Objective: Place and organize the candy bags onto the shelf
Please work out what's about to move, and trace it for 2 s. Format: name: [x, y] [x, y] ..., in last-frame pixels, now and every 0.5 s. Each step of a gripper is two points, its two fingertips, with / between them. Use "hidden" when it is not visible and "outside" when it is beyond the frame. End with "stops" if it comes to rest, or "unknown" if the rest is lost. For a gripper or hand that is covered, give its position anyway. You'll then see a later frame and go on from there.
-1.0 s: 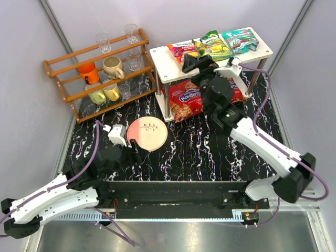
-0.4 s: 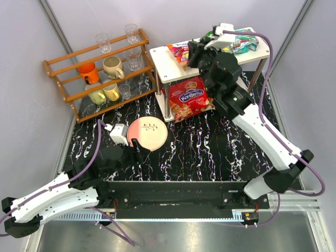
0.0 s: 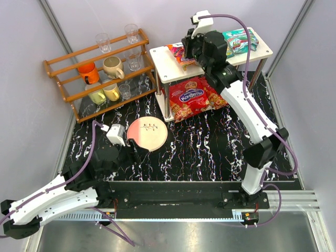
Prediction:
robot's left gripper: [137, 149]/[148, 150] [137, 149]/[148, 150] [136, 149]/[148, 150] [131, 147]/[147, 148] [121, 144]/[139, 144]
robot's right gripper: [183, 40]/[183, 40] [177, 53]/[177, 53] [177, 50]/[177, 50] [190, 62]/[210, 55] [215, 123]/[232, 122]

